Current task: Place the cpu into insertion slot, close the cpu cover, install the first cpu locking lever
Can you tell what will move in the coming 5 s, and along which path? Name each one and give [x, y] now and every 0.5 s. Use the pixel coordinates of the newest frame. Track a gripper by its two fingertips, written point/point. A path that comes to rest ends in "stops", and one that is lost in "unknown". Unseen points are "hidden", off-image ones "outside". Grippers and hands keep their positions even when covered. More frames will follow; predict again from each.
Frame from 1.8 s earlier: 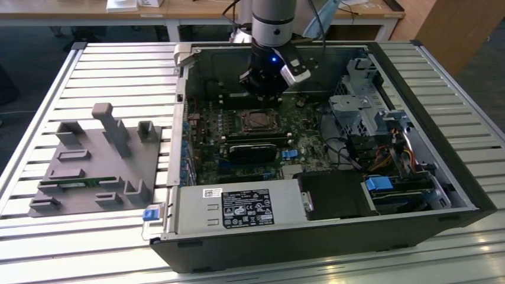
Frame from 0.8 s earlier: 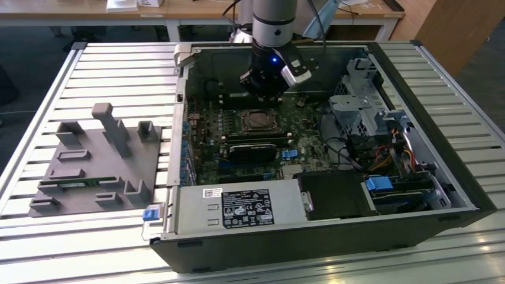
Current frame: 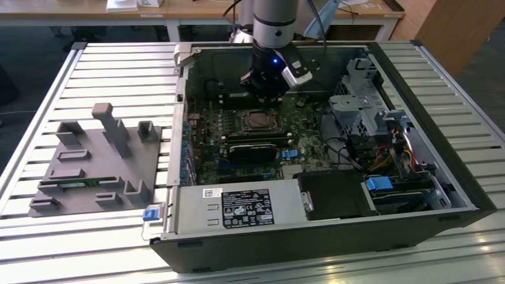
gripper: [266, 111]/[265, 111] [266, 113]/[266, 113] [267, 115]/[267, 115] [267, 118]/[267, 118] [268, 118]/[267, 118] [268, 112]/[268, 112] [269, 108]/[268, 108] [268, 111]/[268, 111] [268, 115]/[267, 115] [268, 118]/[268, 118] [269, 122]/[268, 122]

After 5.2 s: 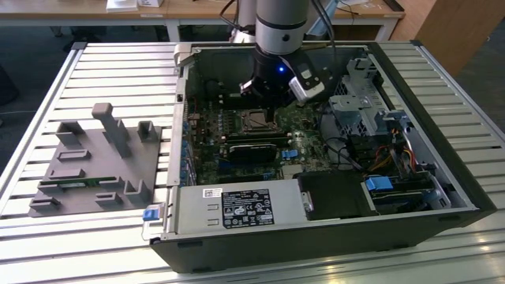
gripper: [269, 123]/[269, 123] [268, 120]/[268, 120] [269, 123]/[269, 123] [268, 125]/[268, 125] [266, 125]/[265, 125] [261, 126]/[261, 126] [258, 127]/[258, 127] [255, 128]/[255, 128] [254, 130]/[254, 130] stops

